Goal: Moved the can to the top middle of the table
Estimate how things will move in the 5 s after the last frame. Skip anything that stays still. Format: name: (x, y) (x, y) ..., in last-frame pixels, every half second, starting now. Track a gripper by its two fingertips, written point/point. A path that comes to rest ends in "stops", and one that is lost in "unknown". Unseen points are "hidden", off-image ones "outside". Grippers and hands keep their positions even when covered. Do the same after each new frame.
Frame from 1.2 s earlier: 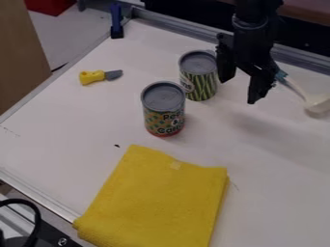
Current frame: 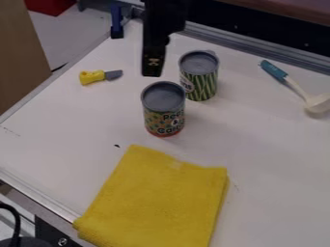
peas and carrots can: (163, 109) (163, 109) (163, 109) (163, 109) (170, 110) (184, 111) (223, 113) (268, 110) (300, 110) stops
black robot gripper: (151, 75)/(160, 45) (129, 76)/(142, 50) (110, 83)/(125, 60) (114, 100)/(130, 76) (134, 111)/(148, 85) (157, 120)/(170, 93) (196, 126)/(201, 97) (244, 128)/(238, 100) (278, 124)/(270, 98) (248, 104)/(241, 78) (217, 84)/(211, 58)

